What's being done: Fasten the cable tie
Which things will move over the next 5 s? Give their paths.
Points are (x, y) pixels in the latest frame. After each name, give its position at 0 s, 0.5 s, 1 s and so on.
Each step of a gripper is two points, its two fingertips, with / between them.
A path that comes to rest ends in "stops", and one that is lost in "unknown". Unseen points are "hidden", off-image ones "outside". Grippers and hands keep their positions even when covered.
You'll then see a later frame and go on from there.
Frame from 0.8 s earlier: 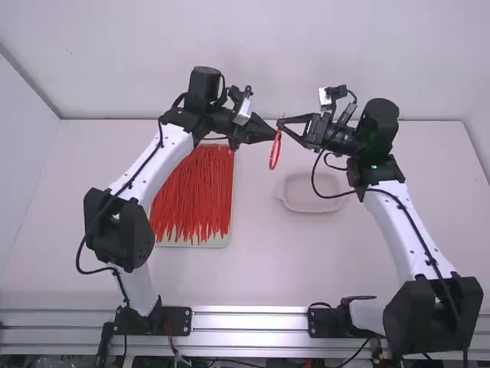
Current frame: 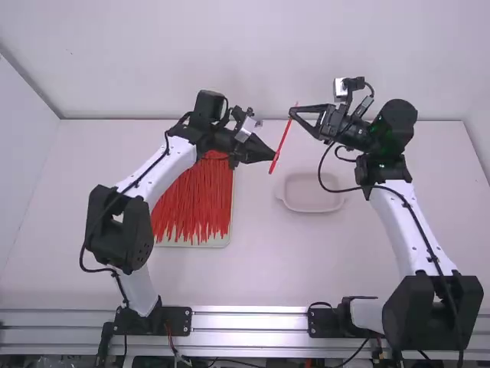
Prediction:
red cable tie: (281, 143) (287, 139) (284, 125) (281, 112) (285, 122) (285, 120) (292, 122) (303, 129) (309, 144) (314, 159) (319, 168)
robot's left gripper: (278, 157)/(278, 157) (278, 159)/(278, 159) (271, 128)/(271, 128) (276, 130)/(276, 130) (279, 139)/(279, 139) (279, 140)/(279, 140) (281, 138)/(280, 139) (265, 120)/(266, 137) (239, 150)/(250, 151) (234, 165)/(247, 168) (236, 165)/(247, 169)
robot's right gripper: (292, 109)/(292, 109) (300, 105)/(300, 108) (290, 121)/(294, 134) (276, 125)/(282, 134) (280, 125)/(283, 129) (282, 126)/(282, 127) (282, 126)/(282, 126) (298, 133)/(298, 133) (304, 160)/(304, 160) (311, 164)/(311, 164) (314, 174)/(314, 174)

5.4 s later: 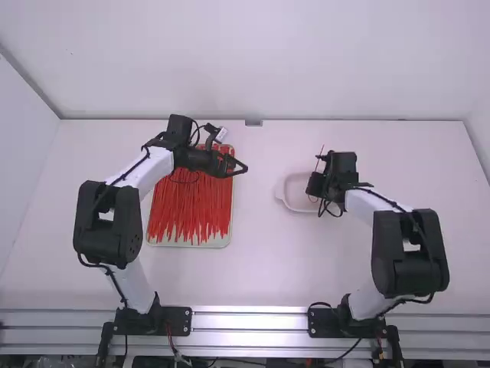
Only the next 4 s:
red cable tie: (316, 179) (309, 189) stops
robot's left gripper: (236, 165)/(247, 169) (237, 165)/(248, 169) (222, 160)/(239, 166) (207, 160)/(224, 163) (191, 156)/(207, 160) (172, 167)/(181, 168) (163, 198)/(163, 198) (165, 220)/(165, 220) (161, 215)/(161, 215)
robot's right gripper: (312, 183)/(312, 183) (298, 188)/(324, 196) (293, 185)/(321, 191) (310, 179)/(337, 184) (339, 183)/(359, 184) (344, 208)/(352, 208) (345, 222)/(345, 222) (350, 213)/(350, 213) (353, 210)/(353, 210)

